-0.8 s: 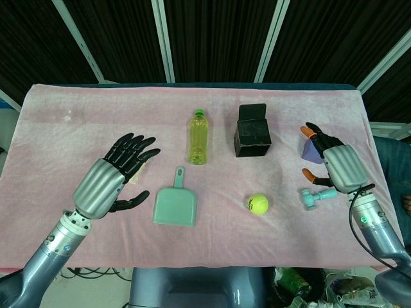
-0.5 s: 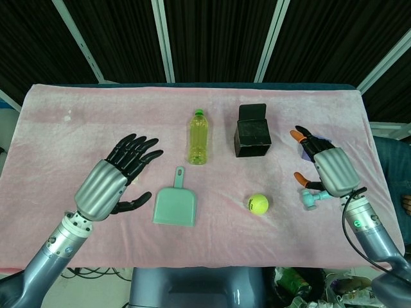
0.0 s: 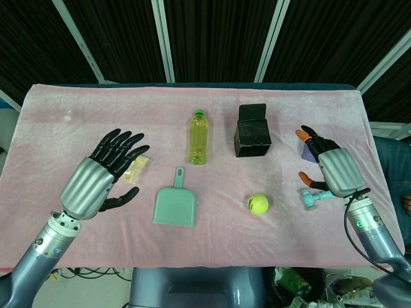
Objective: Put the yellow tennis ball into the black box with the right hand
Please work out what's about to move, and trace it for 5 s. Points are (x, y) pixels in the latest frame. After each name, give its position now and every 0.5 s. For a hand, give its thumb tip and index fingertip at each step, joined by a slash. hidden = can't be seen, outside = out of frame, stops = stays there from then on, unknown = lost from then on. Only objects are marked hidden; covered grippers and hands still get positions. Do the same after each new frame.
yellow tennis ball: (258, 204) (258, 204) (258, 204) (258, 204) (258, 204) (258, 204) (255, 196) (251, 182) (252, 167) (255, 152) hidden
left robot hand: (137, 189)/(149, 147) (85, 204)/(89, 160) (31, 249)/(28, 207) (28, 256)/(27, 216) (27, 254)/(26, 214) (27, 252)/(25, 212) (27, 252)/(25, 212) (26, 252)/(25, 211) (26, 251)/(23, 211) stops
right robot hand: (300, 173)/(297, 132) (321, 168)/(316, 150) (324, 198)/(324, 203) (293, 245)/(296, 250) (277, 235)/(279, 240) (261, 226)/(264, 231) (253, 216)/(256, 221) (245, 200)/(247, 205) (241, 183)/(244, 187) (244, 166)/(246, 170) (244, 158)/(247, 162)

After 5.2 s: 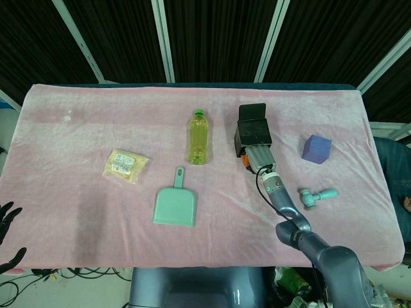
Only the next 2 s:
right robot hand: (243, 157)/(245, 160) (240, 160)/(242, 164) (251, 173)/(249, 169) (293, 202)/(288, 176) (330, 219)/(330, 181)

